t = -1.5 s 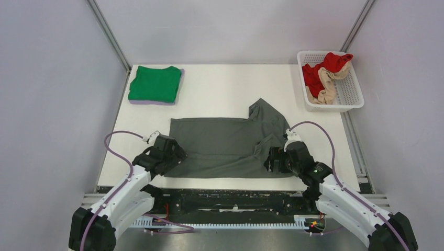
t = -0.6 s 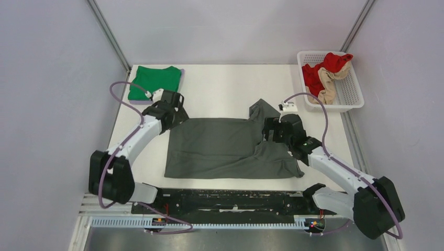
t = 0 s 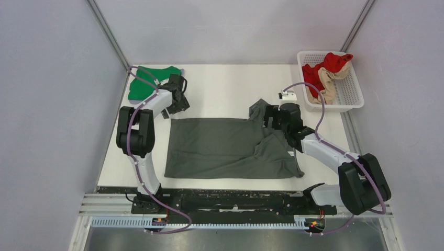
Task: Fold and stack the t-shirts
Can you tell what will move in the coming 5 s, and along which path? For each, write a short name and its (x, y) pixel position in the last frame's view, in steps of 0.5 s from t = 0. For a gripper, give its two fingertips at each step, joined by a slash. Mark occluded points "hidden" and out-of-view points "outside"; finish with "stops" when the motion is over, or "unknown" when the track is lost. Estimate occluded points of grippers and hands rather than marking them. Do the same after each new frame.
dark grey t-shirt: (236, 146) (236, 146) (236, 146) (236, 146) (236, 147) (234, 148) (233, 149) (233, 155) stops
robot's left gripper: (168, 117)/(182, 110) (167, 119)/(177, 114) (173, 120)/(174, 120) (174, 120)/(174, 120) (174, 120)/(174, 120) (175, 124)/(175, 124) (173, 126)/(173, 126) (170, 133)/(170, 133) (169, 140)/(170, 140) (162, 138)/(177, 127) (178, 147)/(194, 138)
robot's right gripper: (264, 117)/(283, 117) (266, 117)/(285, 117) (266, 118)/(285, 117) (254, 96)/(270, 95) (255, 100)/(265, 99) (266, 106)/(267, 106) (272, 114)/(272, 114) (278, 128)/(279, 128) (279, 159)/(281, 158) (268, 156)/(288, 152) (261, 157)/(280, 156)

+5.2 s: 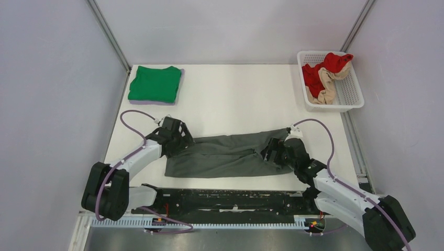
dark grey t-shirt: (232, 155) (234, 145) (235, 135) (235, 124) (235, 121) (235, 121) (235, 121) (235, 121) (235, 121) (233, 123) (231, 132)
robot's left gripper: (177, 152)/(193, 143) (190, 155)/(203, 145) (203, 167)/(215, 156) (213, 165)/(226, 156) (212, 156)/(228, 150) (188, 162)/(206, 156) (193, 163)/(205, 160) (198, 160)/(205, 158) (201, 159)/(201, 159) (196, 156)/(196, 156) (191, 162)/(191, 162)
robot's right gripper: (261, 153)/(279, 156) (258, 126)/(274, 129) (245, 98)/(260, 100) (238, 79)/(252, 83) (244, 78)/(261, 78) (242, 126)/(258, 116) (232, 171)/(242, 155) (230, 177)/(236, 162) (229, 176)/(232, 167) (231, 176)/(231, 175) (224, 189)/(224, 188)

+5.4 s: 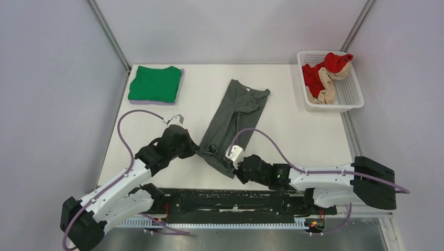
dark grey t-shirt: (233, 128) (234, 123) (235, 120) (235, 118) stops
robot's left gripper: (198, 148)/(198, 148) (210, 126)/(210, 126) (214, 115)/(214, 115) (215, 109)/(216, 109) (210, 96)/(227, 93) (188, 132)/(206, 127) (184, 142)/(201, 136) (183, 144)/(201, 138) (185, 145)/(202, 139) (197, 141)/(209, 136) (206, 136)/(208, 135)
robot's right gripper: (232, 170)/(232, 170) (241, 147)/(241, 146) (246, 133)/(247, 132) (247, 125)/(248, 124) (244, 116)/(261, 107) (226, 125)/(237, 109) (225, 120)/(235, 104) (239, 95)/(256, 87) (241, 108)/(258, 100) (234, 150)/(244, 133) (233, 154)/(238, 141)

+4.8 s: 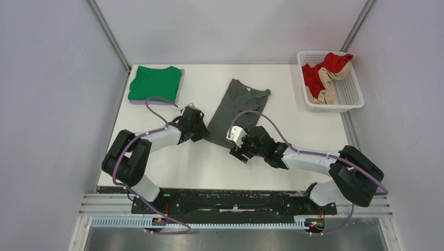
dark grey t-shirt: (237, 116) (234, 118) (226, 127) (218, 147) (216, 152) (217, 147) (220, 144) (221, 143) (221, 143) (227, 144) (234, 144)
robot's left gripper: (204, 136)/(210, 134) (207, 136)/(207, 136) (199, 149)/(199, 149) (188, 157)/(188, 157) (186, 147)/(186, 147) (198, 127)/(198, 127) (210, 116)/(210, 116) (205, 119)/(221, 111) (217, 117)/(232, 113) (219, 126)/(233, 121) (211, 137)/(227, 132)
robot's right gripper: (235, 154)/(242, 139) (235, 153)/(237, 146) (234, 158)/(234, 158) (221, 184)/(221, 184) (220, 178)/(220, 177) (235, 150)/(235, 150) (245, 139)/(245, 139) (244, 137)/(254, 131) (231, 143)/(241, 133) (232, 145)/(242, 139) (237, 136)/(249, 129)

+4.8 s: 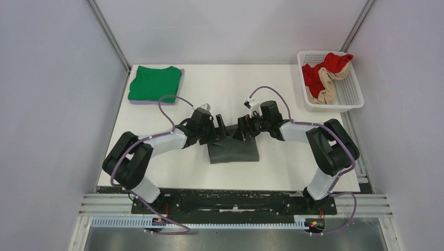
dark grey t-shirt: (233, 144) (235, 143) (235, 143) (238, 143) (244, 144) (230, 134) (214, 119) (194, 95) (178, 77) (171, 79) (164, 82)
robot's left gripper: (213, 139)/(229, 134) (209, 129)/(225, 124) (203, 141)/(220, 137) (216, 138)/(226, 135) (227, 136)/(231, 136) (223, 132)/(223, 132) (197, 105)/(197, 105) (176, 77)/(176, 77) (171, 64)/(171, 64) (158, 62)/(158, 62) (150, 69)/(150, 69)
robot's right gripper: (234, 136)/(246, 129) (240, 125)/(254, 118) (263, 136)/(281, 132) (263, 144)/(280, 140) (266, 144)/(283, 139) (270, 144)/(289, 140) (274, 143)/(294, 140) (279, 139)/(300, 138) (281, 141)/(302, 141) (282, 142)/(303, 142) (284, 145)/(305, 145)

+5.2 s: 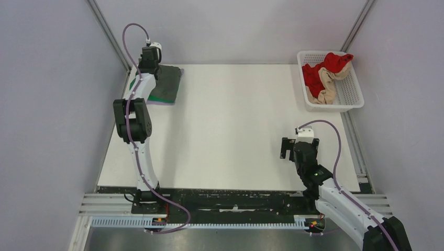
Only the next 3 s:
robot's left gripper: (144, 71)/(144, 71) (129, 68)/(147, 69) (143, 77)/(160, 71) (159, 88)/(173, 80) (163, 93)/(176, 85) (161, 84)/(177, 76) (171, 133)/(187, 127)

